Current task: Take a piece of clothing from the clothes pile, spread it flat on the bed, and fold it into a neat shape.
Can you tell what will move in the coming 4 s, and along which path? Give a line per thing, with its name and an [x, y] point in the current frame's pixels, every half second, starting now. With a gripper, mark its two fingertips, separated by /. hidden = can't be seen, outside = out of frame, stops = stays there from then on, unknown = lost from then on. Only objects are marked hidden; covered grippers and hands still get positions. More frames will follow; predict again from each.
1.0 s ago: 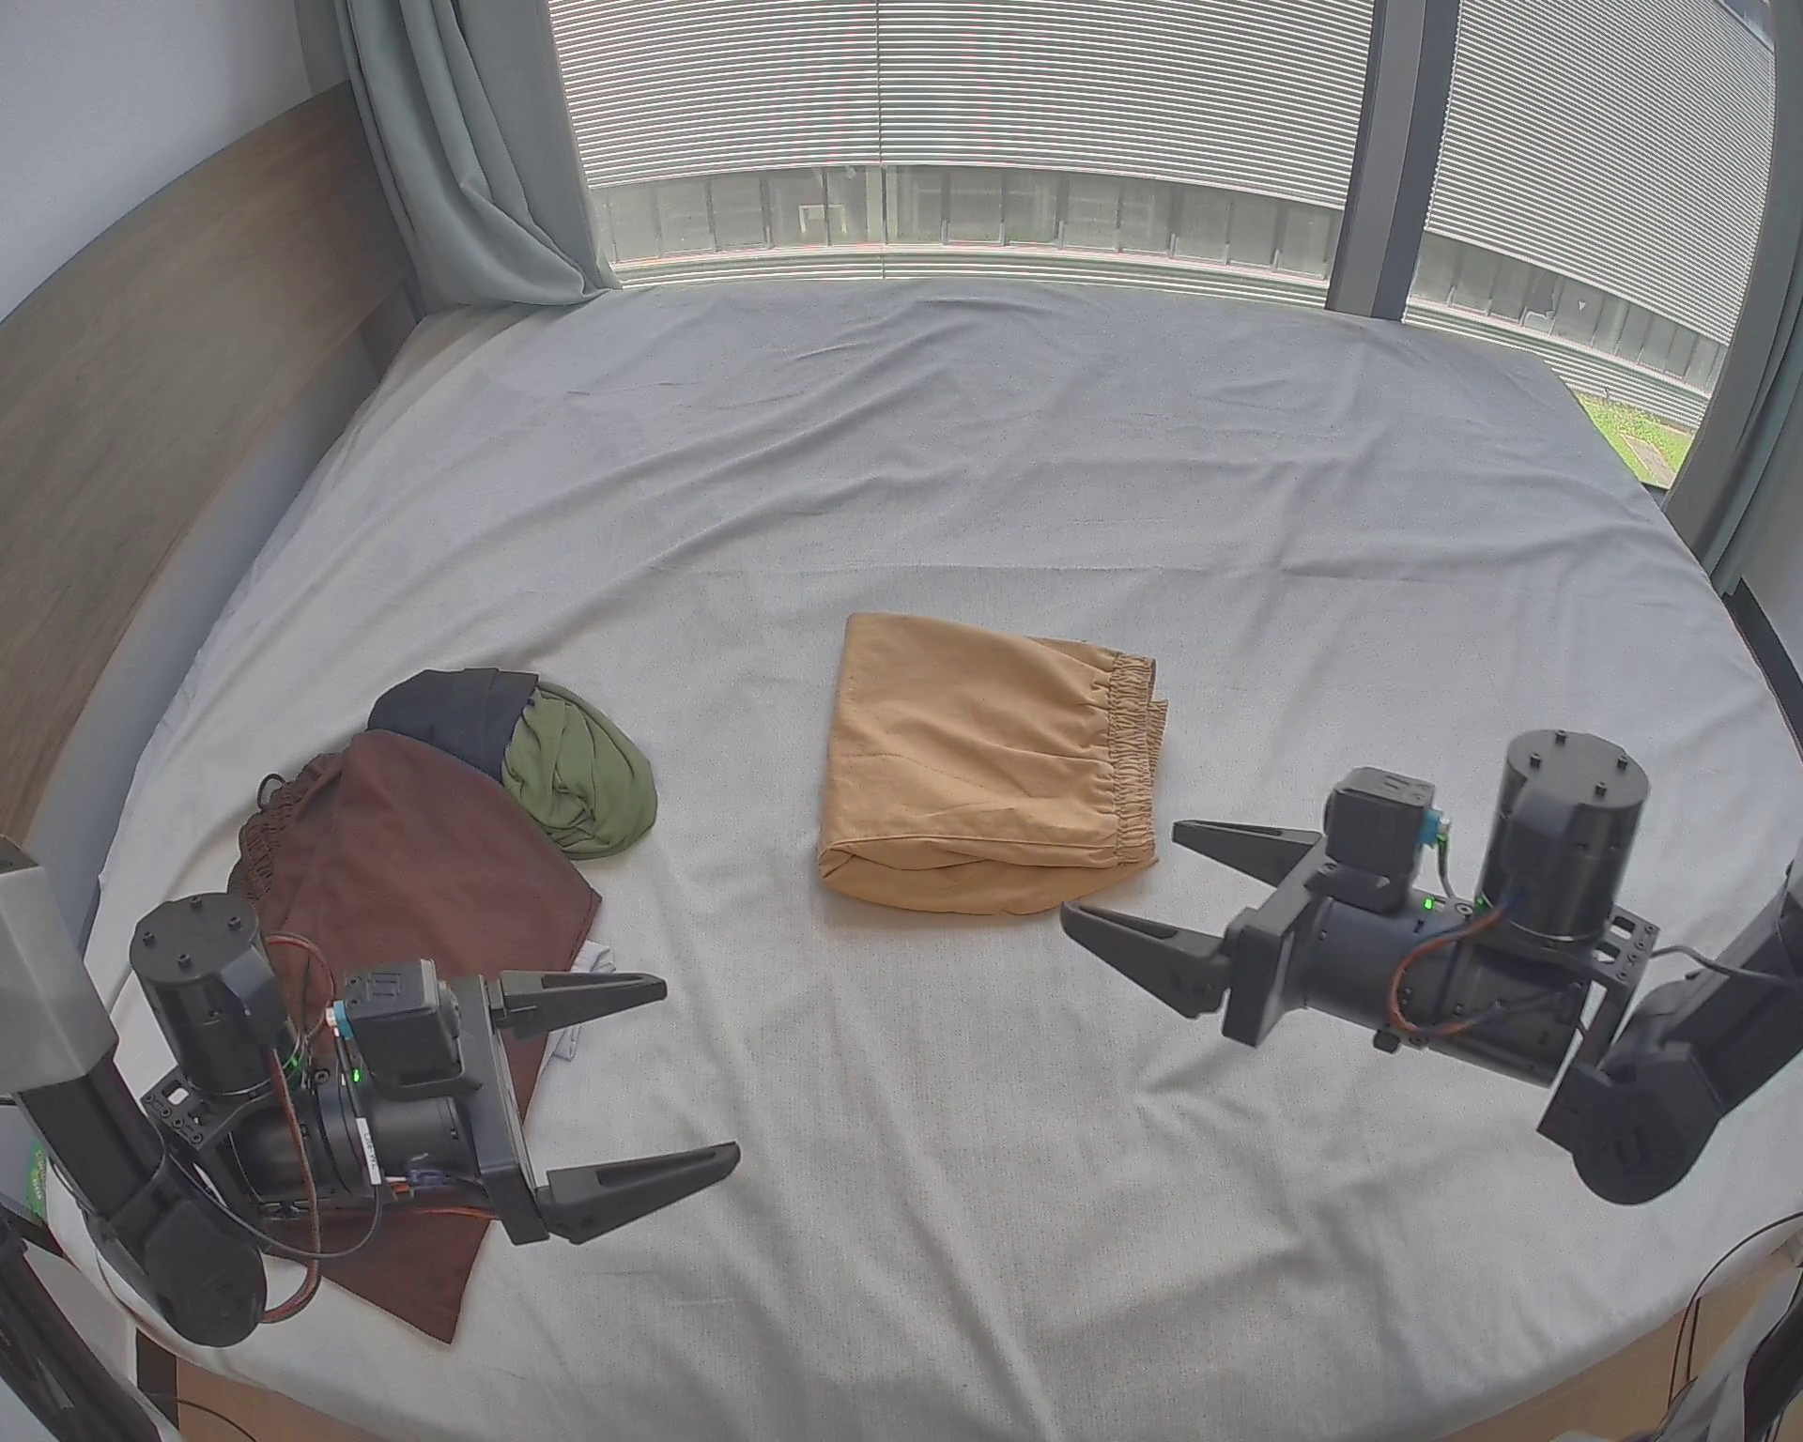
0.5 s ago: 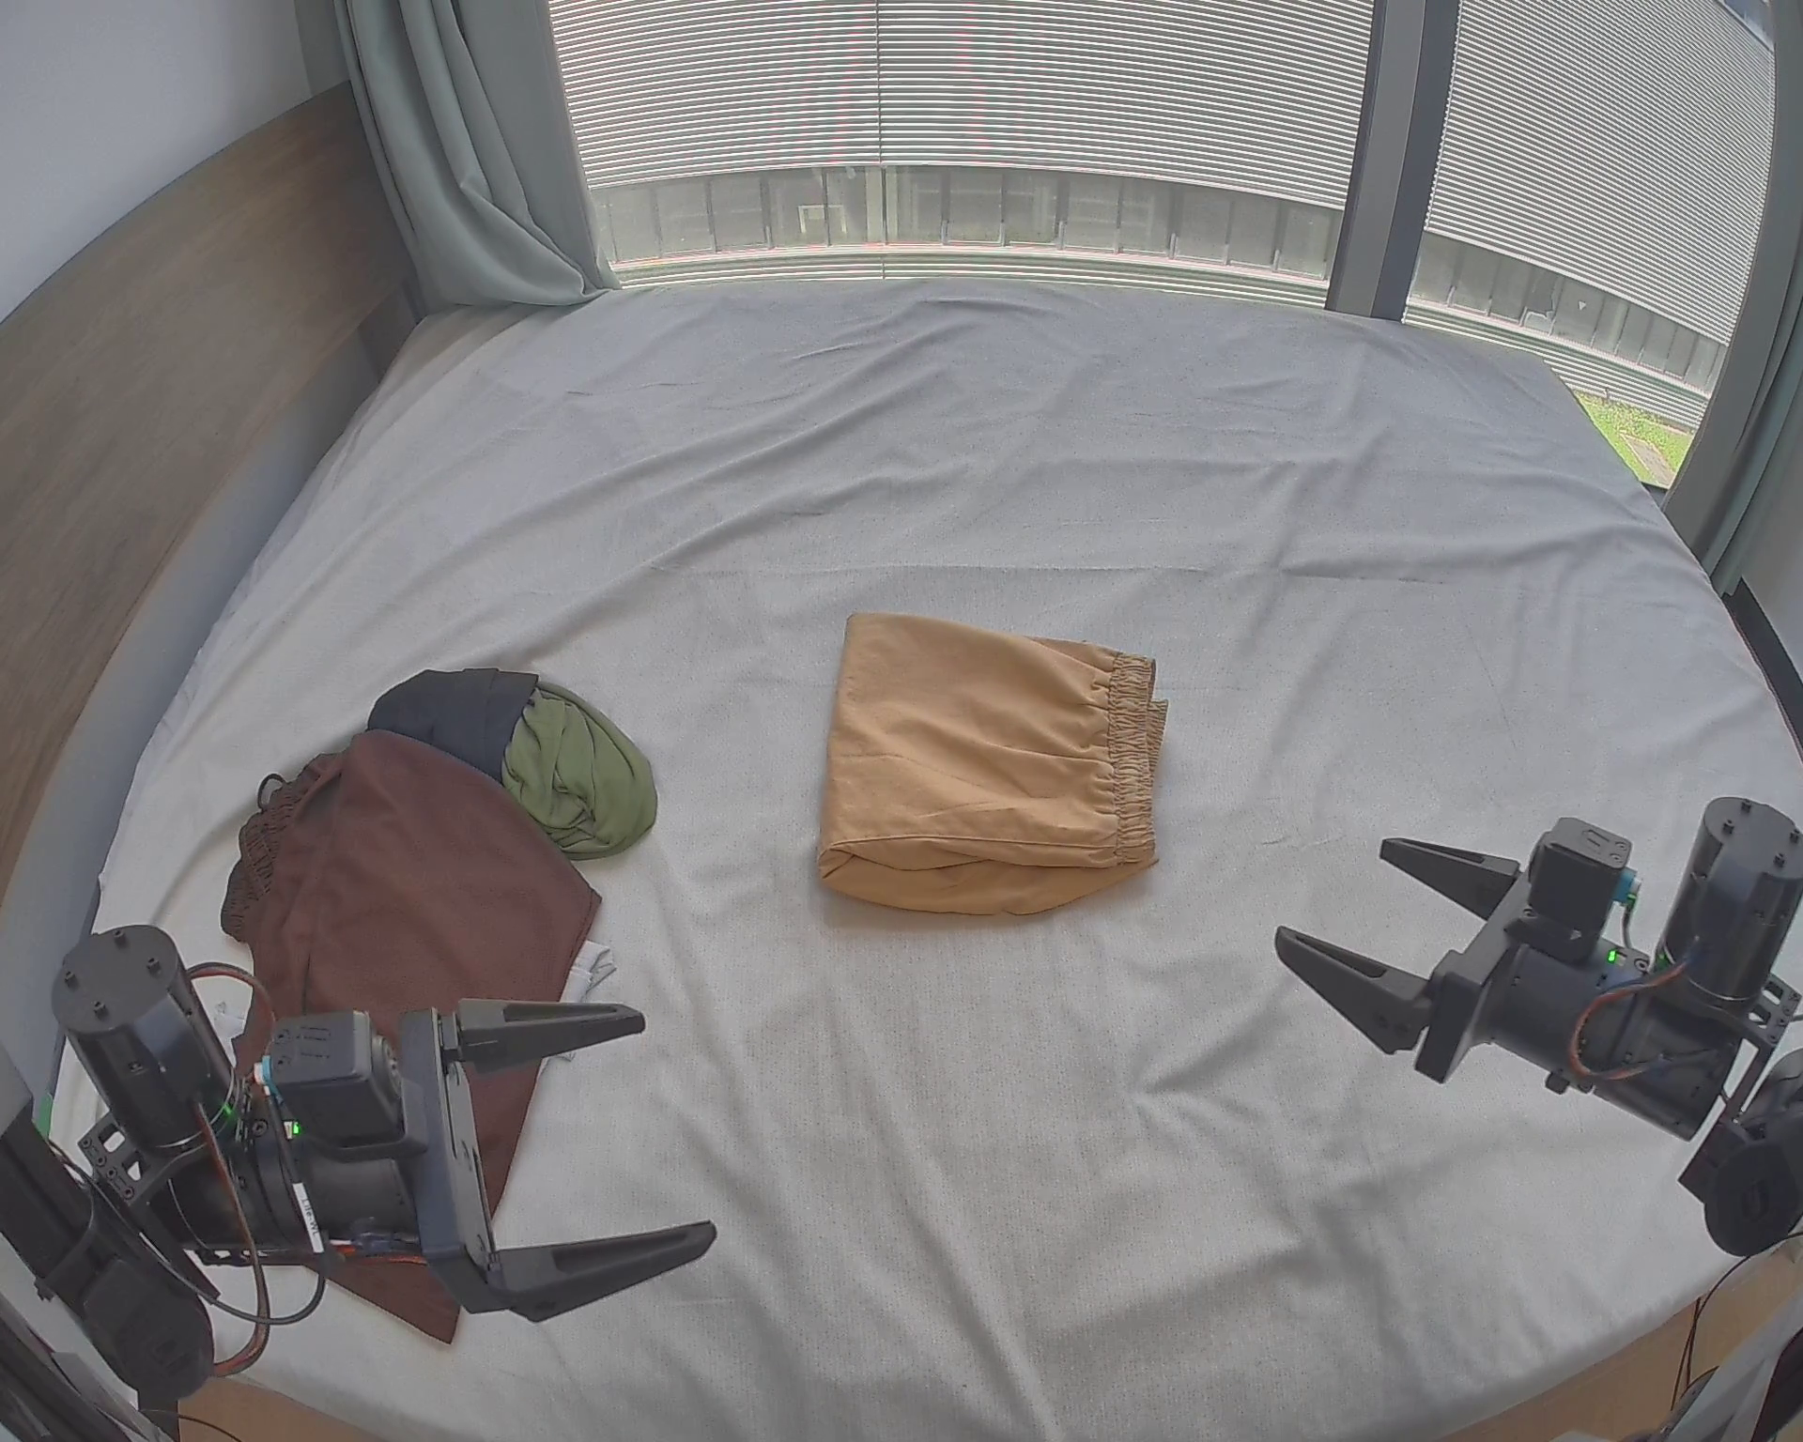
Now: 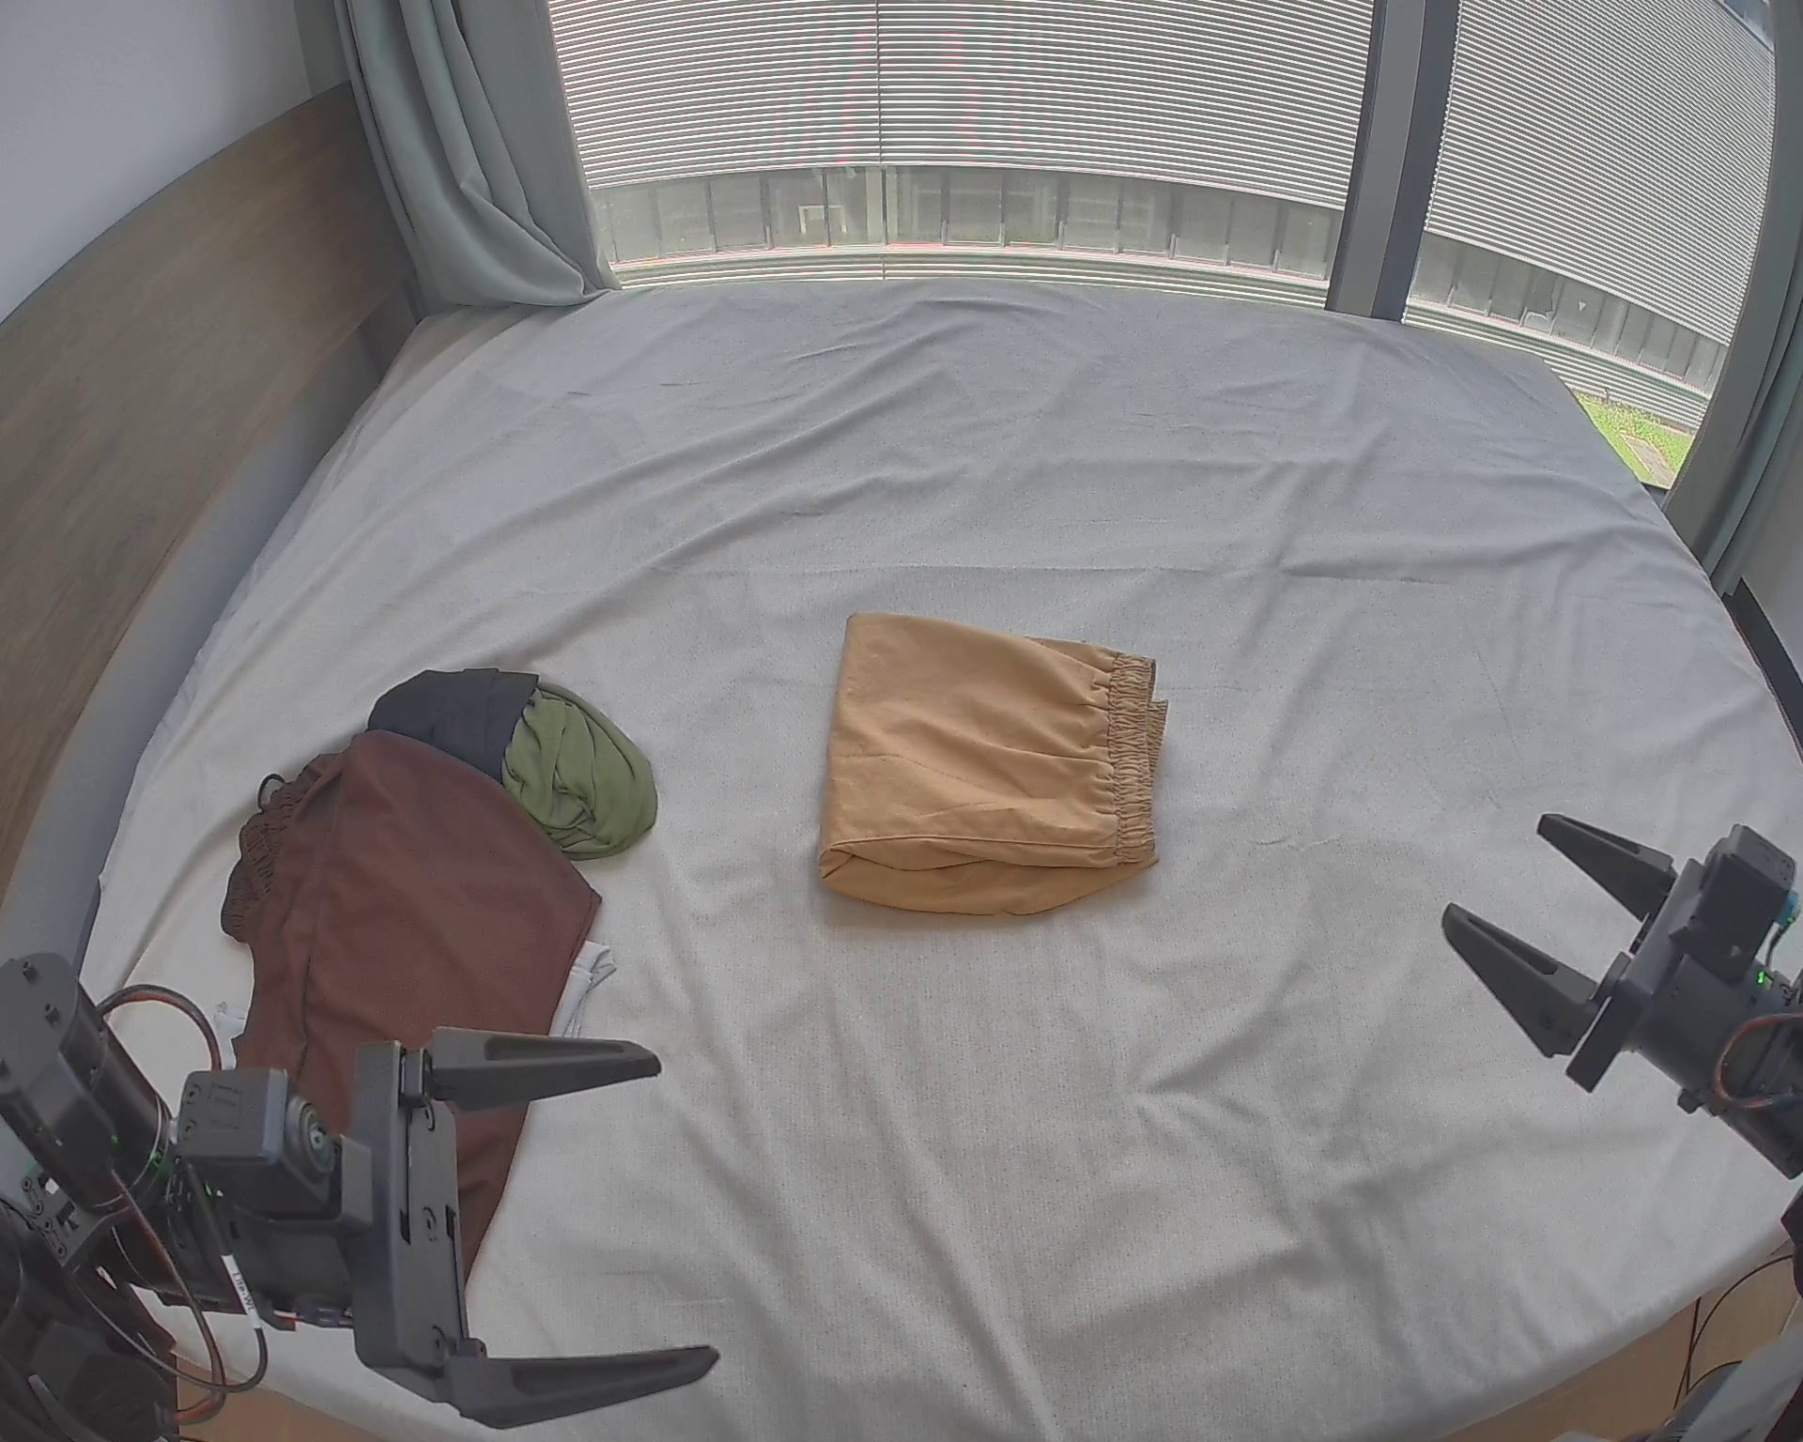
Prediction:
robot's left gripper: [646, 1070]/[701, 1351] [614, 1171]/outside [446, 1175]/outside [255, 1168]/[366, 1414] [231, 1281]/outside [151, 1231]/[290, 1386] [82, 1193]/[211, 1285] [79, 1208]/[207, 1278] [79, 1208]/[208, 1279]
robot's right gripper: [1455, 908]/[1548, 818] [1603, 904]/[1682, 805] [1696, 988]/[1770, 879] [1714, 1187]/[1800, 1063] [1703, 1207]/[1795, 1124] [1694, 1212]/[1789, 1144] stops

